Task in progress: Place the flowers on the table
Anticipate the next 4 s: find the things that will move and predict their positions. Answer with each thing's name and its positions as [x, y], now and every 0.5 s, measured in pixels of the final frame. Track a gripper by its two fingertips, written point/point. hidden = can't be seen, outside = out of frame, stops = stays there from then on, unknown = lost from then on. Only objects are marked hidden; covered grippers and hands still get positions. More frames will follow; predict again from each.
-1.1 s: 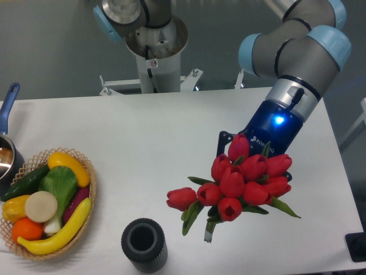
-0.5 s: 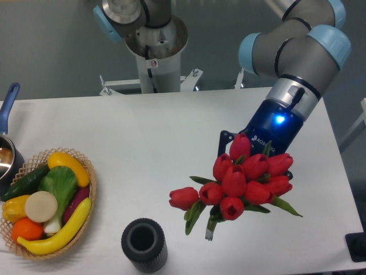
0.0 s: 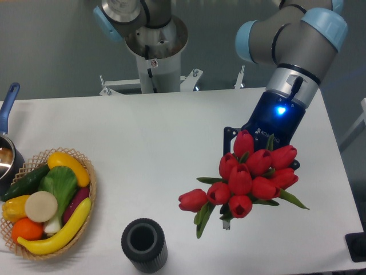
red tulip bouquet: [241, 180] [230, 195] [224, 195] [219, 194] [217, 190] [213, 190] [210, 194] [214, 213] [214, 213]
gripper: [245, 198]/[227, 189] [244, 203]/[227, 196] [235, 202]/[223, 196] [241, 192]/[231, 186] [241, 186]/[233, 179] [231, 189]/[225, 181] [226, 189]/[217, 179] [236, 192]/[215, 169] [255, 186]/[228, 162]

